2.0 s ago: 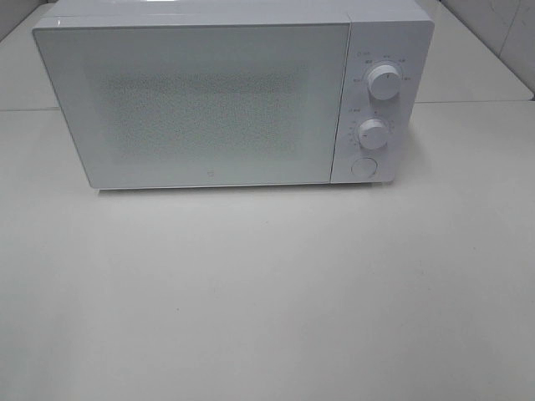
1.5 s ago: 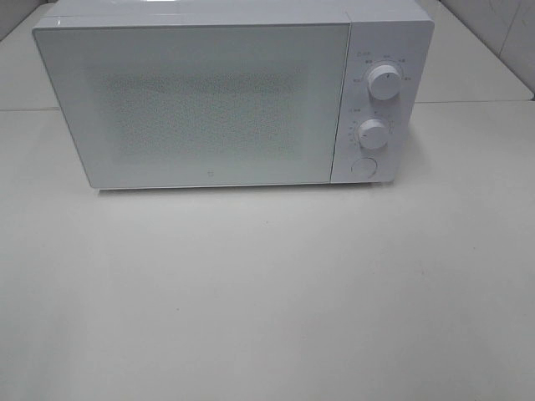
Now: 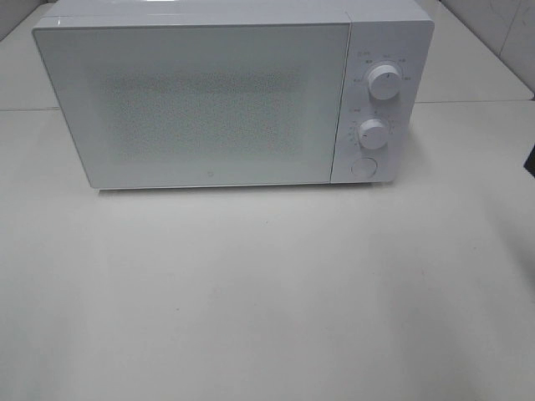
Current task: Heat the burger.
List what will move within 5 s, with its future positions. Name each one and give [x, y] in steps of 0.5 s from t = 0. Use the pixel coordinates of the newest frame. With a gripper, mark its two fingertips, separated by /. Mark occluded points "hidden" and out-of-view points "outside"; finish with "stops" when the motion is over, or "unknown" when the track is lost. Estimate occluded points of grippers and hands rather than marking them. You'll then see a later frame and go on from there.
white microwave door: [198, 105] [198, 105] [198, 105] [198, 105] [198, 105] [198, 105] [198, 105] [198, 105] [198, 108] [189, 131] [156, 172]
black gripper: outside [480, 162]/[483, 165] [455, 175]/[456, 181] [421, 177]/[422, 184] [377, 165]/[378, 171] [364, 165]/[365, 170] [357, 165]/[358, 171] [353, 165]/[354, 171] stops

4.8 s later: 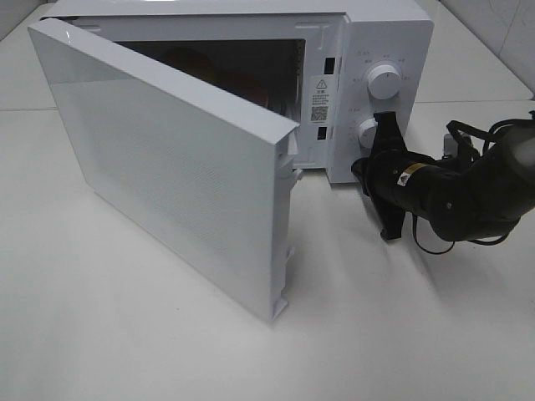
white microwave door: [173, 160] [130, 189] [124, 192] stops
black gripper: [351, 165]/[352, 170] [351, 165]/[352, 170] [354, 164]/[355, 170] [363, 169]/[364, 175] [368, 178]/[369, 184] [359, 198]/[361, 203] [350, 218]/[353, 223] [329, 246]/[334, 251] [273, 195]/[277, 199] [243, 176]/[247, 181] [227, 168]/[230, 174]

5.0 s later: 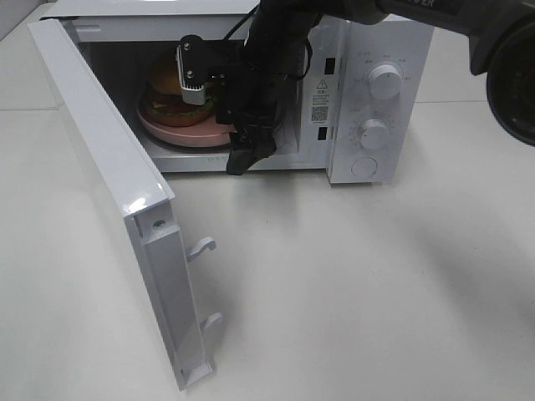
pink plate: [203, 109] [203, 109] [203, 109] [203, 109] [203, 109] [203, 109] [203, 109] [203, 109] [212, 111] [222, 112] [228, 114]
burger: [181, 88] [181, 88] [181, 88] [181, 88] [181, 88] [181, 88] [181, 88] [181, 88] [190, 88] [198, 89] [204, 91]
black gripper: [227, 168]/[230, 174] [221, 147]/[221, 167] [216, 139]/[216, 169] [213, 134]/[211, 166] [211, 134]/[210, 164] [211, 136]/[208, 165] [211, 137]/[209, 165] [211, 138]/[209, 159] [216, 140]/[215, 156] [222, 142]/[221, 153] [226, 145]/[225, 153]

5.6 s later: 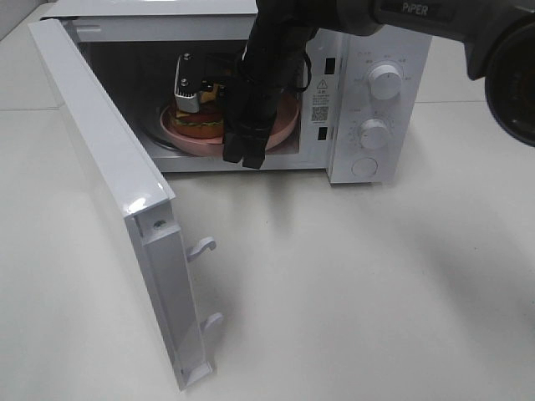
pink plate: [230, 119] [230, 121] [224, 118] [225, 121] [232, 127] [253, 133] [281, 131] [300, 129] [339, 123] [415, 116] [491, 118]
burger: [206, 98] [204, 100] [199, 92] [198, 92] [203, 96] [223, 102] [251, 98] [267, 93] [302, 82] [373, 72] [455, 75]
black gripper: [229, 150]/[228, 158] [232, 153]/[231, 161] [235, 148]/[234, 156] [247, 152]/[247, 160] [258, 157]/[258, 166] [276, 163]/[277, 173] [304, 162]/[306, 176] [316, 164]/[321, 186] [357, 163]/[363, 191] [437, 163]/[442, 192] outside

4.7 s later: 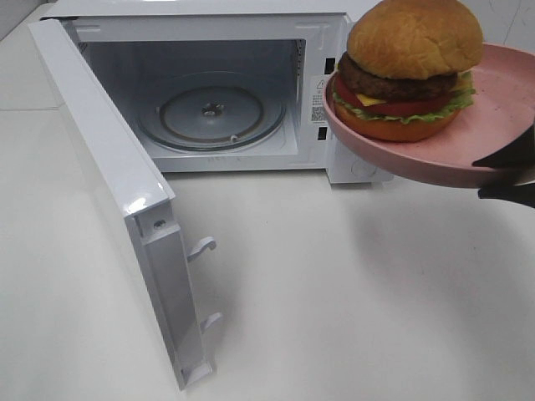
pink plate: [451, 114] [517, 120] [533, 136] [533, 155] hidden hidden hidden hidden hidden hidden hidden
burger: [407, 69] [486, 79] hidden hidden hidden hidden hidden hidden hidden hidden hidden

